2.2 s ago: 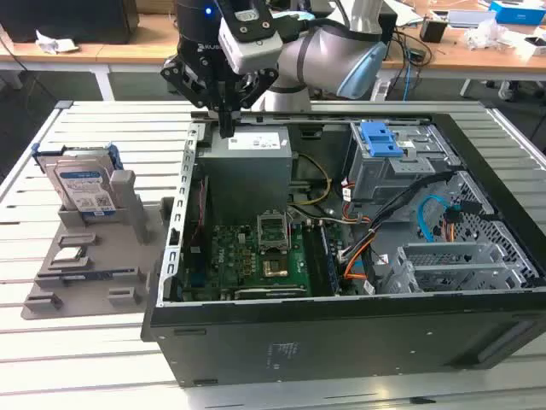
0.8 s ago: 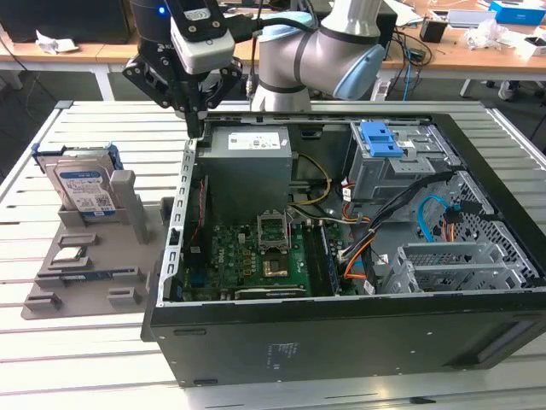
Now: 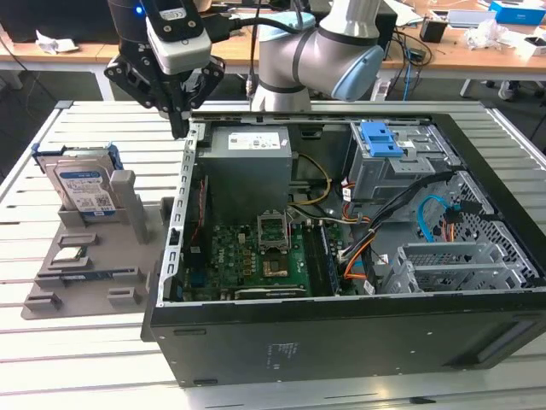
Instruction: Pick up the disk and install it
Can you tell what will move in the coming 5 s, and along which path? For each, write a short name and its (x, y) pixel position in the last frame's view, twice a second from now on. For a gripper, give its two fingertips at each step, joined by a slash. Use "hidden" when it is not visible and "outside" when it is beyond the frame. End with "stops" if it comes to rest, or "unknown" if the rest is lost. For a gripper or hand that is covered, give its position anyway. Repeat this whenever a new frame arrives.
black robot gripper: (177, 138)/(184, 137) (169, 138)/(176, 137) (160, 138)/(168, 138) (151, 138)/(159, 138) (142, 138)/(150, 138) (133, 138)/(141, 138) (124, 138)/(131, 138) (116, 139)/(123, 138) (108, 139)/(115, 138) (100, 139)/(107, 138) (91, 139)/(98, 138)

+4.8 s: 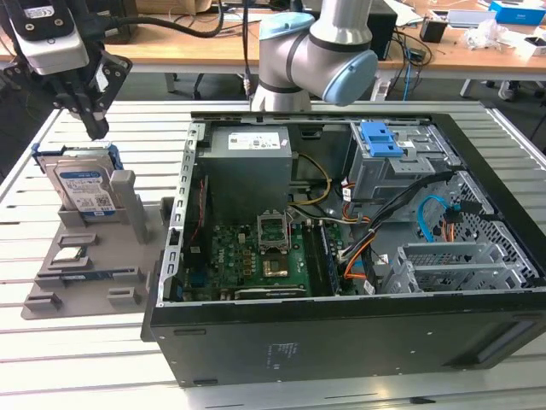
black robot gripper: (95, 139)/(102, 138) (85, 139)/(92, 138) (74, 139)/(81, 138) (62, 139)/(70, 138) (52, 140)/(59, 138) (42, 140)/(50, 138) (33, 140)/(41, 138) (24, 141)/(32, 138) (15, 141)/(23, 138) outside outside

